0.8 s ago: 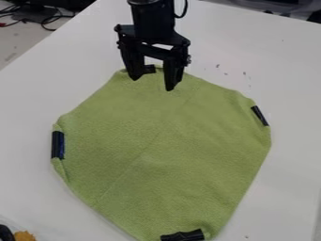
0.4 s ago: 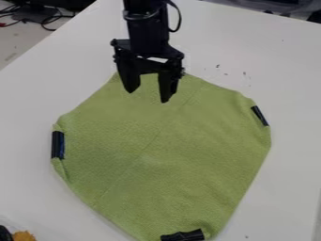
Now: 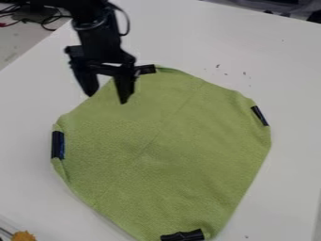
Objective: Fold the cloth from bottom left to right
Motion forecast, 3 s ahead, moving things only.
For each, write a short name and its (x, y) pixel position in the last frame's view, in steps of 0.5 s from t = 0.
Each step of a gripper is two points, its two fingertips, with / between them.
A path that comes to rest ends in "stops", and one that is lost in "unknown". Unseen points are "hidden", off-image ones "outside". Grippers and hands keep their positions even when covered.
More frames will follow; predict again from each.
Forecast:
green cloth: (162, 151) (162, 151) (162, 151) (162, 151) (153, 154) (148, 148) (162, 152)
black robot gripper: (90, 96)/(123, 104) (47, 133)/(82, 139) (35, 149)/(70, 155) (39, 149)/(66, 154) (49, 146)/(54, 147) (61, 104)/(67, 106) (111, 103)/(116, 105)

